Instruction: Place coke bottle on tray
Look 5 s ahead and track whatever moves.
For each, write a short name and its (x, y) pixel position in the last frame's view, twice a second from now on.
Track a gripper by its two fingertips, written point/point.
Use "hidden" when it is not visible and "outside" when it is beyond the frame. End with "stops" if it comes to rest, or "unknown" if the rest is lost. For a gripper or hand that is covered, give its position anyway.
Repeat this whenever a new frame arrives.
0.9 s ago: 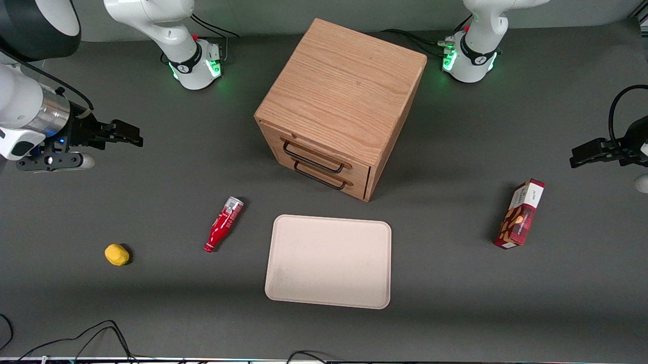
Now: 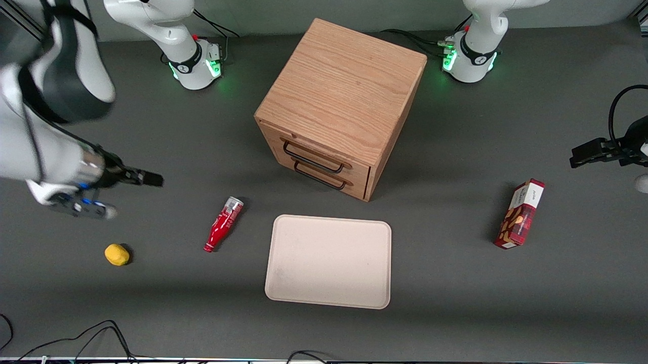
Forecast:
red coke bottle: (224, 223) (224, 223) (224, 223) (224, 223) (224, 223) (224, 223) (224, 223) (209, 215) (203, 213) (223, 221) (242, 230)
gripper: (130, 177)/(162, 183) (183, 202)/(209, 213) (203, 213)/(226, 227) (211, 218)/(232, 232) (215, 219)/(236, 233) (216, 220)/(235, 232) (220, 223)/(232, 231) (215, 224)/(228, 232) (177, 196)/(193, 206) (147, 175)/(167, 185) (209, 219)/(228, 225)

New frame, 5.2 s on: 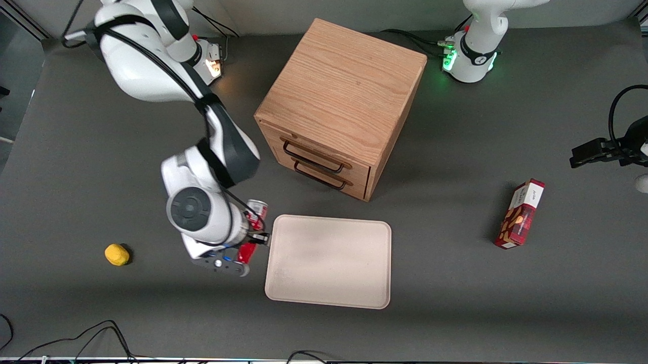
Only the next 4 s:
red coke bottle: (251, 234) (286, 250) (280, 255) (281, 256) (286, 255) (289, 255) (292, 257) (295, 257) (299, 258)
gripper: (242, 234)/(260, 239) (277, 248)/(293, 251) (271, 254)/(287, 256) (273, 256)/(288, 259) (267, 257)/(292, 260) (266, 258)/(293, 262) (264, 256)/(291, 261) (255, 249)/(284, 255) (213, 229)/(244, 236)

